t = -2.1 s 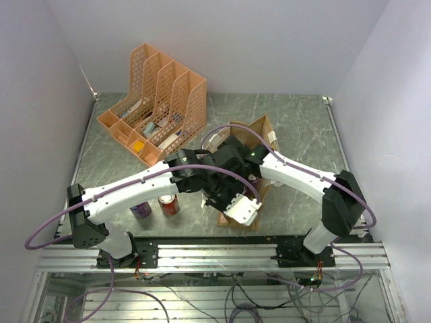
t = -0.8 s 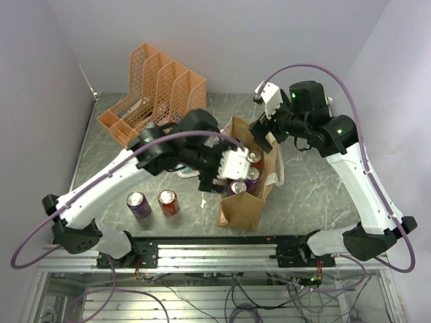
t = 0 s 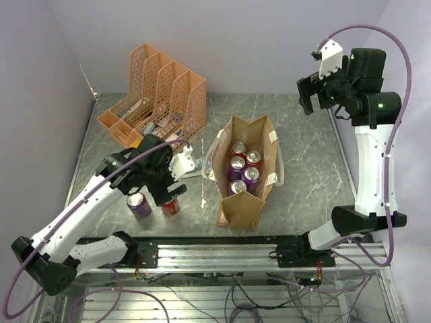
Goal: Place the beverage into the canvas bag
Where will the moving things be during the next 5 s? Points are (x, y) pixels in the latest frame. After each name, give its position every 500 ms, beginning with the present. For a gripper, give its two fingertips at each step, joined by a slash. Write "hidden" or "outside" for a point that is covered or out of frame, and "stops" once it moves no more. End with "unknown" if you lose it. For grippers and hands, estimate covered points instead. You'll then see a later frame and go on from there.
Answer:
red soda can: (169, 203) (169, 203) (169, 203) (169, 203) (172, 182) (176, 145) (189, 119) (214, 119) (237, 137) (243, 165) (244, 191)
left gripper: (162, 204)/(186, 189) (163, 207)/(187, 191) (165, 209)/(188, 194) (165, 208)/(188, 195) (166, 190)/(186, 177) (167, 158)/(183, 144) (177, 133)/(190, 118) (201, 132)/(211, 115) (226, 146)/(235, 131) (234, 169)/(246, 157) (236, 192)/(250, 182)
right gripper: (308, 114)/(300, 98) (311, 114)/(300, 100) (312, 114)/(300, 102) (313, 115)/(301, 103) (309, 113)/(297, 102) (301, 109)/(289, 100) (299, 111)/(287, 103) (305, 121)/(291, 112) (306, 129)/(290, 120) stops

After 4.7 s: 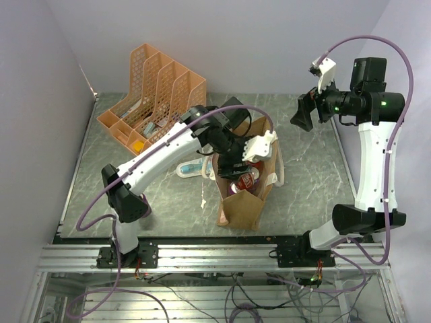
red soda can: (245, 179) (244, 197) (246, 205) hidden hidden hidden hidden hidden hidden hidden hidden
left gripper: (238, 180)/(251, 170) (236, 198)/(251, 190) (237, 206)/(254, 200) (238, 206)/(257, 201) (241, 201)/(260, 196) (243, 200)/(262, 195) (244, 200)/(262, 196) (243, 201)/(260, 197) (243, 202)/(260, 198) (241, 203)/(259, 199) (240, 204)/(257, 202)
right gripper: (308, 131)/(291, 122) (308, 134)/(291, 124) (305, 145)/(286, 137) (295, 162)/(276, 155) (294, 165)/(276, 157) (298, 165)/(280, 157) (301, 165)/(283, 157) (302, 166)/(285, 157) stops

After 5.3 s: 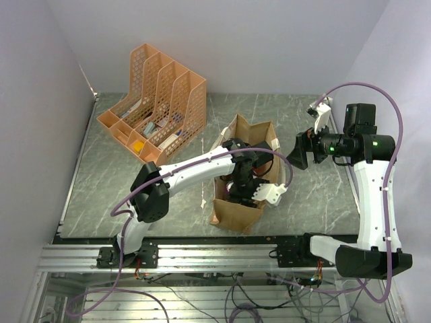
left gripper: (238, 204)/(256, 203) (234, 204)/(252, 205) (226, 204)/(246, 206) (227, 206)/(246, 207) (227, 207)/(246, 208) (226, 207)/(244, 209) (226, 208)/(244, 210) (225, 207)/(244, 209) (221, 202)/(240, 203) (218, 202)/(237, 204) (226, 203)/(245, 205)
right gripper: (303, 170)/(286, 159) (303, 170)/(285, 160) (303, 170)/(285, 160) (303, 170)/(284, 161) (303, 170)/(283, 161) (301, 164)/(281, 156) (289, 158)/(269, 153) (276, 154)/(266, 151) (275, 149)/(272, 147) stops

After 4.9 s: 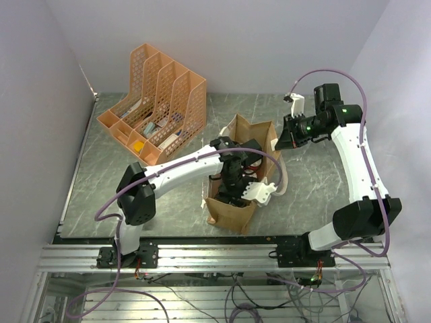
left gripper: (225, 203)/(244, 205) (233, 207)/(251, 209) (234, 208)/(253, 211) (234, 210)/(253, 213) (233, 209)/(253, 214) (225, 199)/(246, 202) (206, 175)/(225, 169) (186, 150)/(204, 137) (146, 179)/(168, 158) (135, 205)/(161, 186) (136, 208)/(161, 191)
right gripper: (277, 150)/(274, 148) (277, 153)/(275, 150) (278, 153)/(275, 151) (279, 154)/(276, 151) (279, 154)/(277, 151) (281, 152)/(276, 149) (287, 147)/(275, 142) (292, 142)/(273, 136) (291, 134)/(273, 128) stops

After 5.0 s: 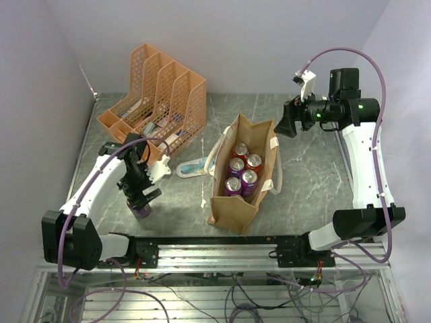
purple soda can: (139, 205) (143, 192) (165, 154) (203, 143) (238, 161) (245, 184) (249, 192) hidden hidden hidden hidden
left gripper: (136, 209)/(161, 192) (138, 198)/(160, 181) (155, 163)/(169, 146) (189, 152)/(200, 135) (225, 165)/(236, 150) (236, 185)/(254, 174) (240, 192)/(262, 184) (243, 195)/(265, 189) (247, 199)/(267, 193) stops
right gripper: (292, 137)/(274, 131) (294, 138)/(276, 131) (295, 140)/(277, 133) (298, 141)/(280, 134) (301, 142)/(283, 134) (303, 147)/(286, 138) (305, 154)/(287, 144) (305, 157)/(287, 147) stops

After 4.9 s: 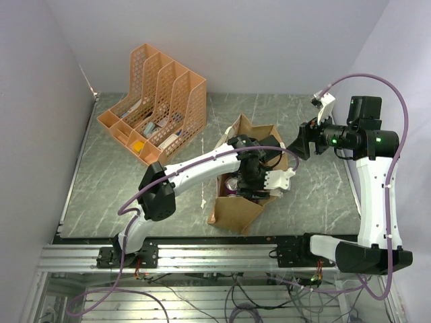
left gripper: (246, 199)/(267, 194) (246, 200)/(267, 195) (245, 200)/(267, 195) (245, 200)/(267, 195) (247, 200)/(270, 197) (247, 197)/(273, 193) (242, 178)/(267, 171) (212, 143)/(234, 126) (166, 123)/(177, 94) (134, 124)/(134, 88) (127, 128)/(124, 92)
right gripper: (305, 160)/(286, 149) (305, 159)/(286, 149) (304, 159)/(286, 149) (304, 158)/(286, 148) (304, 158)/(286, 148) (304, 158)/(286, 148) (305, 146)/(288, 136) (314, 130)/(305, 120) (328, 116)/(335, 111) (342, 113)/(359, 114) (354, 111)/(372, 113)

